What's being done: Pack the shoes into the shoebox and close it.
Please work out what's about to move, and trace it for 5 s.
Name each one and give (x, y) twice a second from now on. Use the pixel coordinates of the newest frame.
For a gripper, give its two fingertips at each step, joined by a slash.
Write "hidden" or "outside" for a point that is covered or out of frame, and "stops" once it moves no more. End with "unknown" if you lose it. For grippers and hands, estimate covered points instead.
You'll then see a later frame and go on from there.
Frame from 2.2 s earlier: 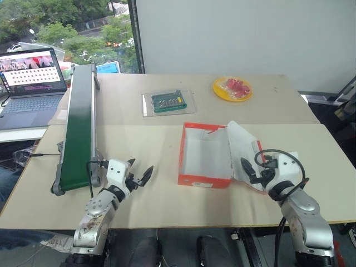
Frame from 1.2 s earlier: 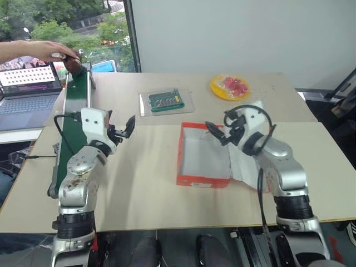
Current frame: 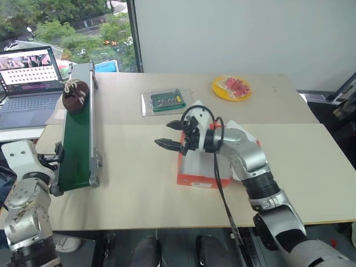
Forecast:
brown shoe with white laces: (75, 96) (72, 114) (71, 122) (97, 87) (166, 23) (191, 30) (195, 40) (212, 49) (218, 76) (222, 112) (220, 148)
left gripper: (34, 142)/(60, 142) (50, 142)/(74, 144) (57, 136)/(79, 139) (86, 99)/(107, 101) (157, 43)/(176, 45) (184, 50)/(198, 52) (188, 56)/(202, 60) (204, 66)/(218, 69) (177, 76)/(193, 87) (148, 92)/(165, 110) (157, 118)/(169, 139)
right gripper: (155, 141)/(166, 125) (158, 139)/(170, 123) (161, 138)/(174, 122) (172, 106)/(184, 102) (197, 46)/(203, 64) (212, 41)/(216, 62) (219, 31)/(222, 56) (215, 36)/(219, 55) (217, 68)/(221, 75) (220, 105)/(223, 103) (218, 140)/(221, 135)

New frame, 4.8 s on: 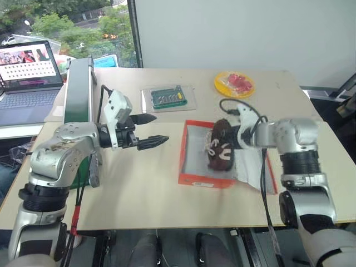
brown shoe with white laces: (221, 145) (219, 152) (213, 155) stops
brown shoe with white laces: hidden hidden (50, 43) (68, 61) (73, 82) (71, 99) (68, 109) (66, 112) (158, 60) (192, 58) (196, 64)
left gripper: (156, 117)/(169, 137) (158, 119)/(170, 141) (152, 119)/(165, 140) (111, 121)/(130, 132) (66, 129)/(90, 129) (58, 116)/(80, 117) (59, 115)/(79, 118) (60, 120)/(77, 123) (146, 69)/(156, 69) (181, 66)/(190, 66) (186, 71)/(196, 71)
right gripper: (219, 137)/(222, 133) (216, 146)/(219, 137) (201, 118)/(206, 116) (182, 123)/(187, 114) (161, 137)/(169, 121) (157, 141)/(166, 123) (160, 140)/(170, 121) (165, 136)/(176, 117) (197, 56)/(205, 69) (203, 48)/(209, 63) (203, 55)/(208, 64)

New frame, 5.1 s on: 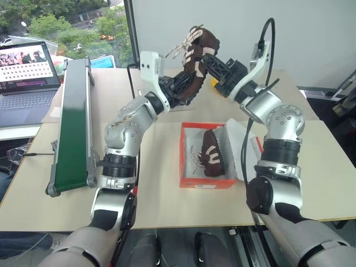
brown shoe with white laces: (213, 155) (213, 155) (213, 155) (213, 156) (212, 157) (213, 157) (219, 157) stops
brown shoe with white laces: (196, 65) (199, 85) (206, 122) (200, 143) (197, 146) (197, 152) (204, 158) stops
left gripper: (186, 72)/(196, 72) (159, 77)/(170, 81) (134, 88)/(147, 93) (138, 94)/(152, 100) (139, 97)/(152, 103) (139, 99)/(152, 105) (139, 102)/(152, 108) (140, 105)/(153, 110) (151, 111)/(163, 119) (175, 131)/(181, 145) (183, 127)/(187, 143)
right gripper: (204, 56)/(208, 65) (204, 76)/(207, 73) (208, 110)/(211, 107) (201, 131)/(205, 127) (198, 135)/(201, 131) (199, 142)/(202, 138) (201, 148)/(204, 144) (199, 149)/(202, 142) (201, 142)/(206, 136) (228, 136)/(232, 134) (250, 188)/(255, 186)

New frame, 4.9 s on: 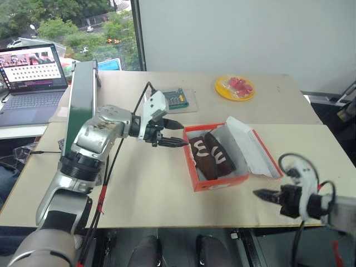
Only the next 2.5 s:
red shoebox with hinged lid: (227, 155) (221, 155) (216, 156) (212, 156) (216, 157) (212, 157)
left gripper: (184, 127)/(188, 144) (179, 125)/(184, 141) (174, 123)/(179, 138) (166, 126)/(175, 137) (150, 145)/(164, 150) (144, 155)/(162, 164)
right gripper: (253, 192)/(258, 190) (239, 173)/(244, 171) (226, 154)/(230, 152) (208, 153)/(212, 151) (233, 146)/(241, 145) (255, 179)/(275, 176)

